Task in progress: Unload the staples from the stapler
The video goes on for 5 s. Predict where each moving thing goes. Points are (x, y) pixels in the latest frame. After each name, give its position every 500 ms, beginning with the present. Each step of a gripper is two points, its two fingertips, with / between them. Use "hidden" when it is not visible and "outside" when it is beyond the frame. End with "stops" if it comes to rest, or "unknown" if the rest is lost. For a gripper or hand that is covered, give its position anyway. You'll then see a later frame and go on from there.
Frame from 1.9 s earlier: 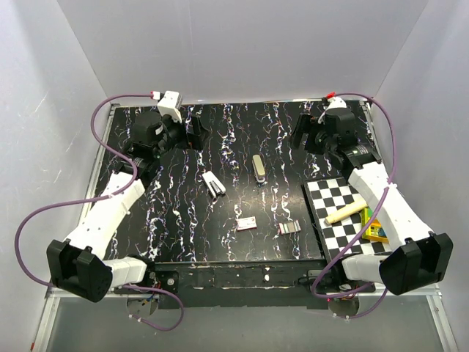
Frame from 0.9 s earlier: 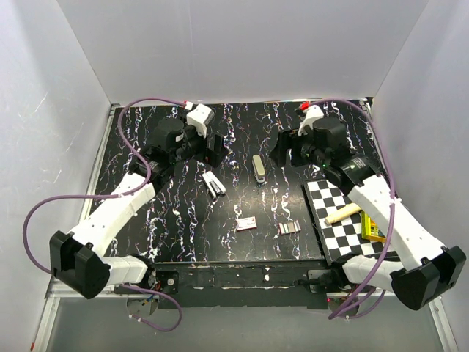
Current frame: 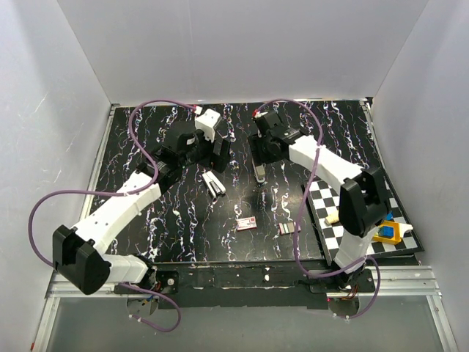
beige stapler: (259, 169) (259, 169) (259, 169) (259, 169) (258, 164) (253, 162) (233, 178) (215, 201) (209, 211) stops
robot's left gripper: (207, 144)/(231, 157) (199, 139)/(225, 150) (196, 136)/(223, 147) (197, 137)/(224, 148) (197, 137)/(224, 148) (200, 136)/(226, 150) (208, 142)/(227, 169) (206, 163)/(219, 195) (208, 180)/(214, 216) (211, 180)/(217, 215) (213, 181)/(218, 215)
robot's right gripper: (256, 163)/(272, 159) (254, 165)/(269, 161) (254, 171)/(267, 167) (254, 169)/(262, 166) (258, 169)/(264, 167) (252, 160)/(258, 156) (231, 186)/(233, 179) (214, 203)/(212, 196) (212, 211)/(210, 204) stops

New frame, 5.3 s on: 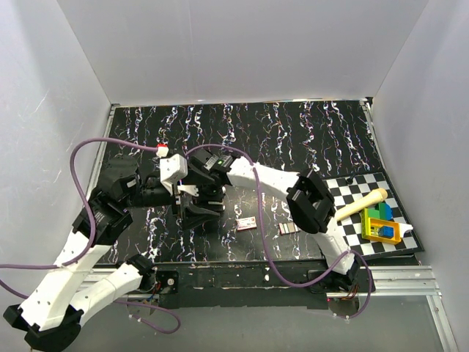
beige stapler: (209, 208) (209, 208) (209, 208) (209, 208) (209, 208) (209, 208) (209, 208) (209, 208) (210, 202) (215, 195) (223, 195)
robot's left gripper: (215, 181)/(220, 214) (213, 178)/(218, 213) (223, 169)/(234, 194) (216, 176)/(226, 200) (217, 185)/(223, 207) (218, 190)/(223, 210) (216, 189)/(222, 209) (216, 198)/(220, 212) (217, 201)/(219, 208) (223, 186)/(226, 193) (233, 189)/(233, 198)
robot's right gripper: (211, 214)/(208, 196) (238, 179)/(247, 159) (260, 164)/(280, 151) (253, 177)/(271, 165) (251, 179)/(268, 167) (250, 182)/(267, 169) (249, 186)/(265, 174) (248, 188)/(263, 175) (247, 189)/(262, 177) (252, 187)/(267, 173) (250, 204)/(257, 184)

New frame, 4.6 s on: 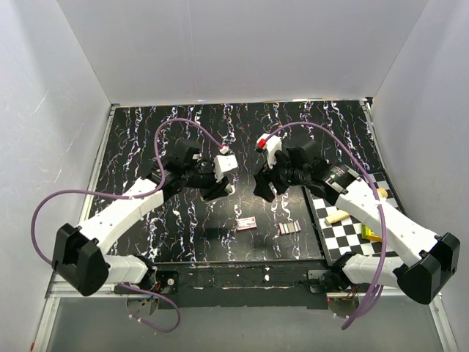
beige stapler: (218, 192) (225, 196) (224, 201) (223, 203) (222, 204) (222, 203) (222, 205) (221, 209) (222, 210) (223, 208) (225, 197)
robot's left gripper: (226, 186)/(228, 193) (233, 192)/(234, 201) (236, 197)/(236, 205) (236, 198)/(236, 207) (236, 199)/(236, 208) (235, 197)/(235, 206) (235, 197)/(235, 207) (233, 203)/(233, 212) (230, 199)/(231, 208) (231, 196)/(232, 206) (230, 186)/(233, 195)
robot's right gripper: (253, 192)/(266, 177) (249, 203)/(254, 183) (238, 210)/(238, 192) (235, 207)/(235, 196) (234, 206)/(234, 197) (234, 207)/(234, 199) (233, 204)/(233, 200) (233, 211)/(233, 208) (240, 218)/(240, 214) (246, 223)/(246, 219) (248, 221)/(249, 214)

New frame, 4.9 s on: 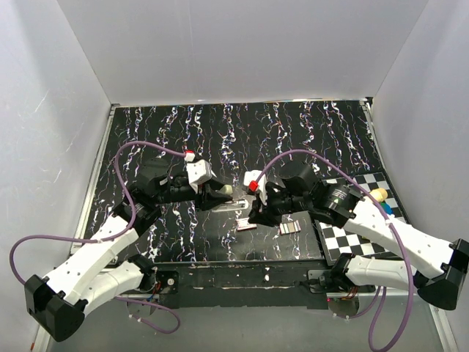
beige stapler: (225, 199) (225, 189) (227, 184) (229, 181) (230, 178) (231, 176) (232, 172) (233, 171) (233, 171) (231, 167) (224, 163)
robot's left gripper: (231, 188)/(233, 197) (228, 178)/(232, 186) (231, 172)/(236, 178) (235, 167)/(240, 172) (234, 162)/(240, 166) (236, 158)/(242, 161) (241, 152)/(247, 154) (243, 151)/(249, 153) (243, 150)/(250, 152) (243, 146)/(249, 148) (234, 146)/(240, 149)
robot's right gripper: (248, 221)/(248, 216) (253, 191)/(254, 190) (248, 163)/(248, 163) (241, 170)/(241, 170) (239, 178)/(239, 178) (232, 180)/(232, 180) (231, 182)/(231, 182) (231, 182)/(231, 182) (232, 180)/(232, 180) (235, 181)/(235, 181) (245, 172)/(245, 172)

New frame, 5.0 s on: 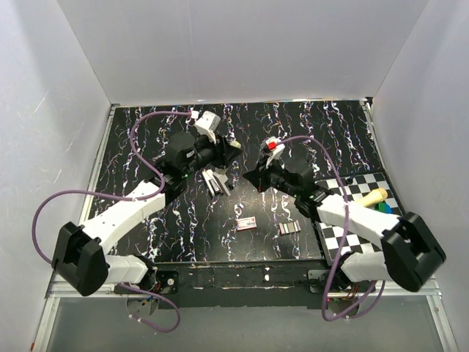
beige stapler: (225, 164) (217, 162) (215, 164) (214, 164) (213, 164) (215, 165) (220, 174) (225, 182) stops
robot's left gripper: (235, 146)/(241, 149) (225, 144)/(231, 148) (223, 145)/(230, 149) (220, 147)/(227, 150) (219, 147)/(226, 150) (217, 149)/(224, 152) (225, 159)/(230, 165) (235, 171)/(237, 180) (236, 175)/(237, 185) (239, 179)/(238, 188) (240, 178)/(239, 188)
robot's right gripper: (243, 174)/(243, 174) (251, 181)/(251, 181) (225, 211)/(225, 211) (211, 205)/(211, 205) (214, 194)/(214, 194) (226, 182)/(226, 182) (249, 175)/(249, 175) (244, 186)/(244, 186) (242, 187)/(242, 187) (237, 187)/(237, 187) (237, 188)/(237, 188)

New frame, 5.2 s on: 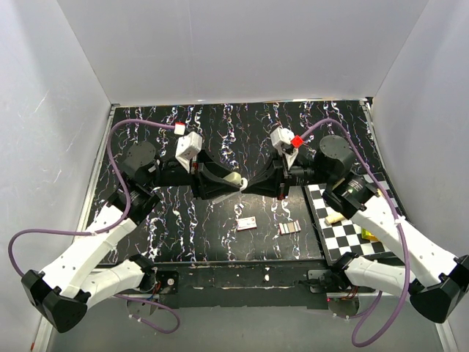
beige stapler: (228, 186) (230, 183) (211, 148) (187, 143) (182, 145) (182, 147) stops
robot's left gripper: (241, 179)/(241, 188) (241, 172)/(243, 180) (217, 135)/(224, 138) (188, 126)/(195, 127) (181, 136)/(188, 136) (177, 136)/(184, 135) (179, 140)/(186, 140) (179, 142)/(187, 142) (181, 134)/(189, 134) (187, 144)/(195, 144) (177, 149)/(187, 150)
robot's right gripper: (240, 189)/(240, 189) (248, 184)/(248, 184) (251, 180)/(251, 180) (248, 189)/(248, 189) (243, 192)/(243, 192) (241, 196)/(241, 196) (240, 196)/(240, 196) (241, 196)/(241, 196) (231, 191)/(236, 188) (212, 189)/(219, 185) (205, 192)/(213, 188)

